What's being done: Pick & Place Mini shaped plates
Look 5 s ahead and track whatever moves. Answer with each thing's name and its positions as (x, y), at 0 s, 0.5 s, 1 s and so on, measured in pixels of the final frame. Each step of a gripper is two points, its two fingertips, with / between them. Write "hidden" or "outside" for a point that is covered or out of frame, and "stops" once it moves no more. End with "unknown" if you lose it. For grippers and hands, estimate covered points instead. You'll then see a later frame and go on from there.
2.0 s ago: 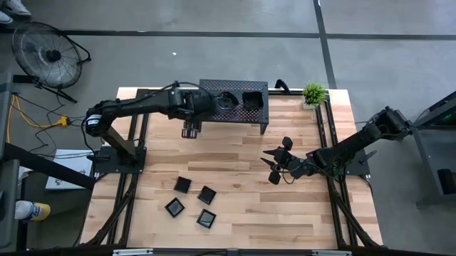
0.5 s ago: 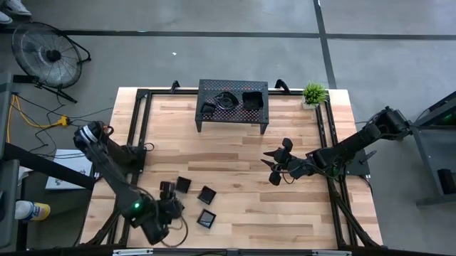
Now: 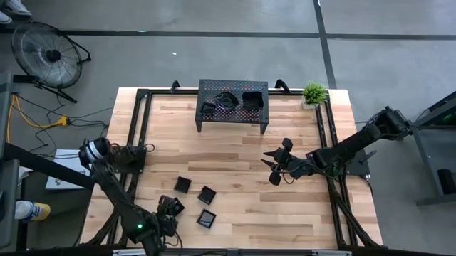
black square mini plate: (175, 208) (175, 208) (175, 208) (176, 207) (177, 206) (177, 206) (176, 205) (177, 206) (182, 210) (188, 208) (204, 181)
robot's left gripper: (172, 214)/(168, 224) (172, 207)/(167, 215) (174, 205)/(170, 213) (175, 207)/(172, 213) (175, 208)/(173, 212) (176, 212)/(175, 214) (175, 213)/(175, 213) (177, 214)/(177, 214) (180, 218)/(180, 218) (186, 215)/(186, 215) (204, 188)/(204, 188)

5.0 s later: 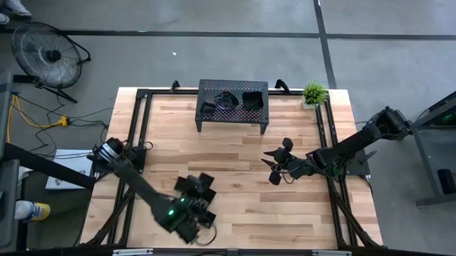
black square mini plate: (204, 181) (211, 158) (212, 139) (209, 121) (208, 116) (207, 111) stops
robot's left gripper: (204, 188)/(204, 188) (213, 164)/(213, 164) (213, 143)/(213, 143) (209, 124)/(209, 124) (207, 114)/(207, 114) stops

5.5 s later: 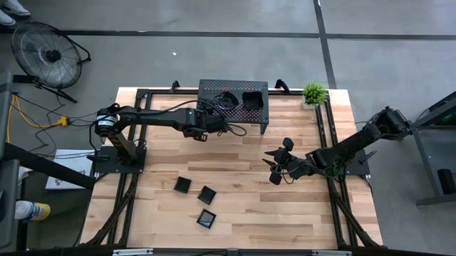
robot's left gripper: (208, 110)/(207, 115) (211, 107)/(210, 112) (210, 106)/(209, 111) (209, 126)/(209, 126) (208, 124)/(208, 124) (208, 119)/(208, 119) (207, 110)/(207, 110) (209, 116)/(209, 116) (209, 115)/(209, 115) (208, 111)/(208, 111) (208, 111)/(208, 111)

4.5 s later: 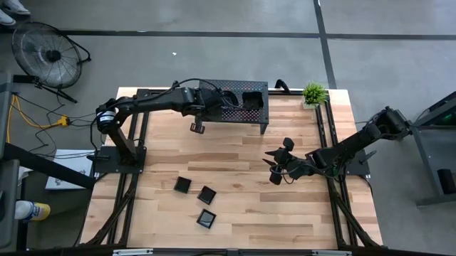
robot's left gripper: (208, 111)/(208, 111) (208, 111)/(208, 111) (200, 123)/(200, 123) (192, 159)/(192, 159) (186, 184)/(186, 184) (186, 195)/(186, 195) (186, 192)/(186, 192) (181, 179)/(181, 185) (180, 182)/(178, 189) (178, 185)/(176, 193) (184, 186)/(181, 193)

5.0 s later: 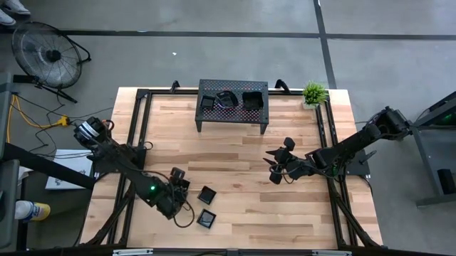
black square mini plate: (182, 186) (181, 186) (181, 186) (182, 186) (182, 186) (182, 185) (182, 185) (185, 185) (192, 176) (200, 158) (205, 139)
robot's left gripper: (184, 186)/(181, 193) (186, 187)/(182, 194) (188, 187)/(185, 195) (182, 188)/(181, 196) (182, 187)/(181, 194) (181, 190)/(180, 193) (180, 192)/(180, 192) (183, 192)/(183, 192) (187, 183)/(187, 183) (197, 161)/(197, 161) (198, 139)/(198, 139)

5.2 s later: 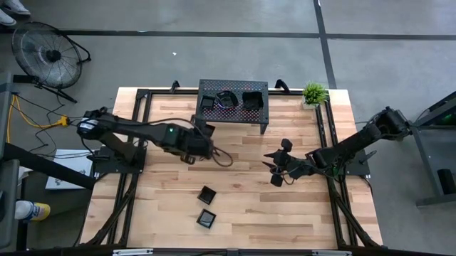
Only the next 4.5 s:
black square mini plate: (207, 131) (210, 122) (209, 110) (209, 100) stops
robot's left gripper: (202, 135)/(202, 135) (206, 130)/(206, 130) (208, 118)/(208, 118) (204, 108)/(204, 108) (204, 109)/(204, 109) (204, 109)/(204, 109) (204, 110)/(204, 110) (203, 111)/(203, 111) (204, 111)/(204, 111) (205, 104)/(205, 104)
robot's right gripper: (262, 161)/(264, 155) (264, 157)/(264, 151) (275, 150)/(275, 145) (277, 148)/(277, 143) (279, 152)/(278, 147) (282, 149)/(281, 143) (282, 145)/(283, 139) stops

